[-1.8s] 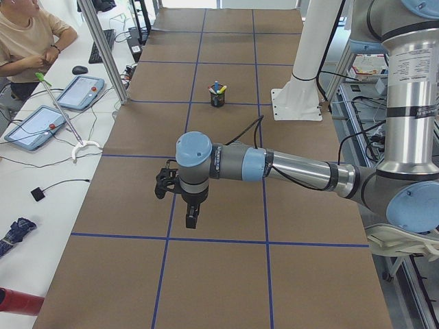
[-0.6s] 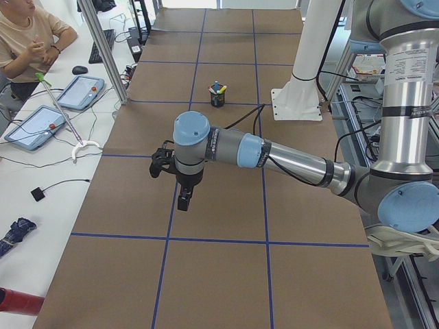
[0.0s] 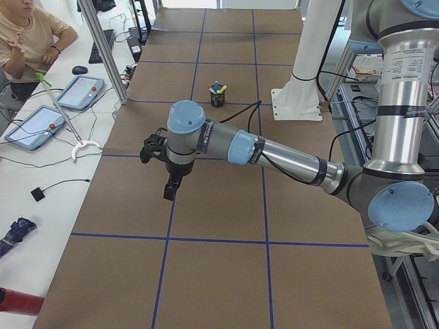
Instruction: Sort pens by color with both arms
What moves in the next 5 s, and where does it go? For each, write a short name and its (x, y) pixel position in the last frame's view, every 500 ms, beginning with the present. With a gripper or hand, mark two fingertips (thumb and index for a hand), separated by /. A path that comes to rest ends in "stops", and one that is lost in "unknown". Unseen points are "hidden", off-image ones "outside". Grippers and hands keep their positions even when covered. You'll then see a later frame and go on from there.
human hand on the left: (21, 30)/(16, 34) (25, 32)/(25, 41) (29, 34)/(34, 47) (35, 36)/(44, 51) (46, 37)/(57, 43) (53, 37)/(64, 41) (53, 36)/(67, 43) (54, 34)/(67, 42) (54, 33)/(67, 40) (54, 34)/(65, 41) (55, 40)/(62, 45)
robot's left gripper: (171, 198)/(181, 176) (162, 187)/(175, 166) (162, 170)/(177, 151) (162, 163)/(177, 144) (165, 164)/(179, 146) (166, 168)/(180, 150) stops
robot's right gripper: outside outside (199, 4)/(198, 1) (193, 18)/(195, 15) (195, 36)/(198, 33) (202, 55)/(205, 51) (212, 70)/(213, 66) (220, 79)/(221, 75) (220, 81)/(220, 78) (218, 81)/(218, 78) (217, 82)/(217, 80)

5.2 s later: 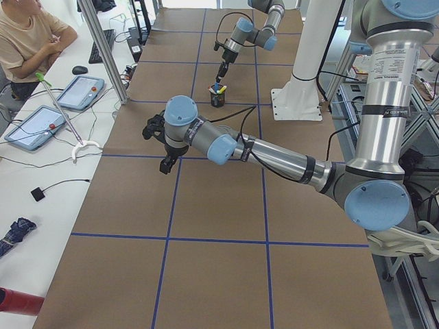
blue marker: (217, 93) (217, 93) (217, 93) (216, 90) (214, 86) (212, 80) (205, 66) (189, 65) (171, 67) (162, 69) (161, 72)
human hand on the left: (55, 43)/(60, 47) (48, 61)/(53, 63) (39, 66)/(44, 69) (34, 66)/(38, 69) (30, 64)/(34, 68) (27, 63)/(30, 68) (26, 64)/(30, 68) (28, 65)/(32, 69) (29, 67)/(34, 71) (26, 64)/(31, 68) (20, 59)/(26, 63)
human hand on the right: (47, 57)/(46, 66) (48, 60)/(45, 67) (42, 61)/(41, 69) (35, 59)/(36, 68) (29, 57)/(32, 66) (25, 56)/(29, 64) (25, 56)/(29, 64) (27, 56)/(31, 65) (31, 57)/(32, 66) (31, 56)/(32, 65) (27, 54)/(30, 62)
robot's right gripper: (217, 83)/(216, 80) (215, 84)/(215, 82) (214, 85)/(214, 82) (214, 84)/(214, 83) (214, 83)/(214, 82) (209, 72)/(209, 71) (203, 54)/(204, 53) (188, 53)/(189, 51) (172, 58)/(173, 56) (162, 61)/(164, 59) (164, 65)/(166, 64)

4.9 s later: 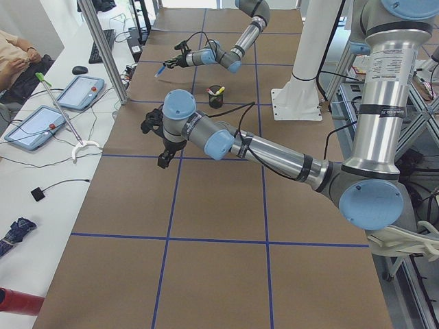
blue marker: (160, 71) (165, 77) (168, 82) (170, 84) hidden hidden hidden (173, 89) stops
human hand on the right: (29, 54)/(32, 62) (21, 53)/(25, 62) (20, 53)/(24, 61) stops
robot's left gripper: (166, 165)/(179, 147) (165, 163)/(178, 145) (165, 163)/(179, 145) (165, 163)/(178, 145) (161, 151)/(173, 133) (161, 133)/(170, 116) (173, 111)/(180, 97) (188, 98)/(192, 85) (197, 91)/(199, 80) (209, 90)/(210, 81) (212, 92)/(213, 84)
robot's right gripper: (163, 64)/(165, 63) (169, 70)/(170, 69) (171, 73)/(172, 72) (171, 75)/(174, 72) (164, 70)/(171, 66) (164, 60)/(170, 55) (173, 40)/(175, 35) (179, 23)/(179, 18) (186, 14)/(183, 9) (189, 12)/(186, 6) (189, 12)/(186, 5)

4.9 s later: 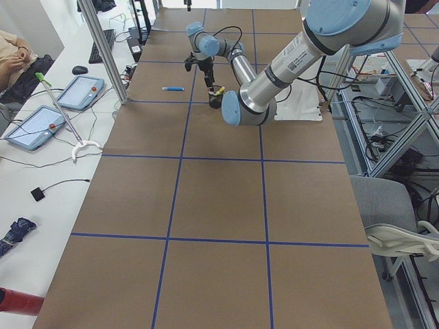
white marker with red cap: (214, 97) (214, 97) (214, 97) (214, 97) (214, 97) (214, 97) (214, 96) (215, 93) (212, 84) (204, 73) (190, 70)
robot's left gripper: (212, 92)/(213, 83) (210, 93)/(211, 86) (208, 94)/(209, 88) (207, 96)/(208, 90) (208, 95)/(209, 90) (208, 95)/(209, 91) (208, 92)/(209, 90) (209, 89)/(209, 87) (209, 76)/(210, 74) (200, 64)/(201, 61) (186, 57)/(187, 55)

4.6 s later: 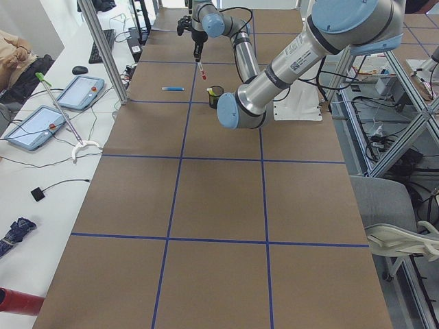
white marker with red cap: (202, 70) (185, 69) (169, 69) (160, 71) (160, 77) (160, 82) (164, 88) (170, 94) stops
robot's left gripper: (197, 62)/(198, 60) (183, 56)/(184, 54) (168, 62)/(169, 60) (159, 69)/(160, 67) (159, 75)/(159, 73) (161, 79)/(162, 77) (168, 82)/(169, 80) (171, 83)/(172, 79) (172, 81)/(176, 71) (168, 75)/(173, 65) (164, 75)/(170, 65)

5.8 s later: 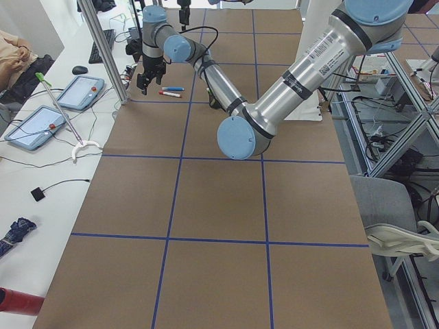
robot's left gripper: (145, 94)/(158, 85) (138, 103)/(153, 93) (135, 105)/(151, 95) (134, 106)/(150, 96) (133, 107)/(149, 97) (133, 107)/(149, 97) (134, 109)/(150, 99) (135, 109)/(151, 99) (135, 109)/(151, 99) (135, 110)/(151, 100) (136, 113)/(152, 102)
robot's right gripper: (184, 31)/(187, 26) (186, 48)/(190, 40) (192, 66)/(195, 56) (205, 79)/(207, 68) (207, 90)/(208, 78) (207, 93)/(208, 84) (207, 92)/(208, 86) (208, 92)/(209, 87) (209, 91)/(209, 89) (205, 86)/(205, 83) (203, 67)/(203, 65)

